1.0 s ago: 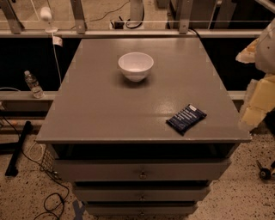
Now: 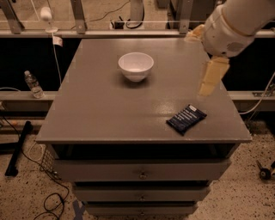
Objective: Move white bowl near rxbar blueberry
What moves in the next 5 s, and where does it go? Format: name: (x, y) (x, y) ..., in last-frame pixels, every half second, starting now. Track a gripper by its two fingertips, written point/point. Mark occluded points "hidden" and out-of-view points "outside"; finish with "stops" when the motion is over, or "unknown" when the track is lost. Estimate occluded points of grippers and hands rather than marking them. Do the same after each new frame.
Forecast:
white bowl: (136, 67) (136, 67) (136, 67) (136, 67) (136, 67) (136, 67) (136, 67) (137, 66) (139, 65) (144, 64) (159, 68)
robot gripper: (185, 40)/(201, 97) (158, 35)/(177, 88) (148, 36)/(166, 85) (143, 39)/(162, 87) (139, 44)/(160, 89) (136, 50)/(158, 92) (140, 59)/(155, 91) (141, 68)/(148, 83) (142, 70)/(145, 76) (148, 69)/(151, 76) (163, 73)/(165, 79)

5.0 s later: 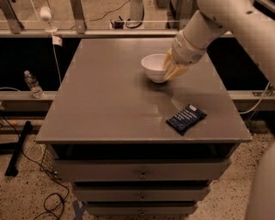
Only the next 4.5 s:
white bowl: (159, 68) (174, 72) (189, 77) (199, 81) (198, 85) (194, 86) stops
robot gripper: (163, 73)/(165, 79) (177, 78)/(180, 85) (191, 83)/(194, 90) (200, 87)/(203, 95) (199, 91)/(202, 100) (195, 94)/(197, 103) (194, 94)/(196, 103) (191, 84)/(204, 115) (188, 74)/(211, 126) (188, 74)/(211, 126)

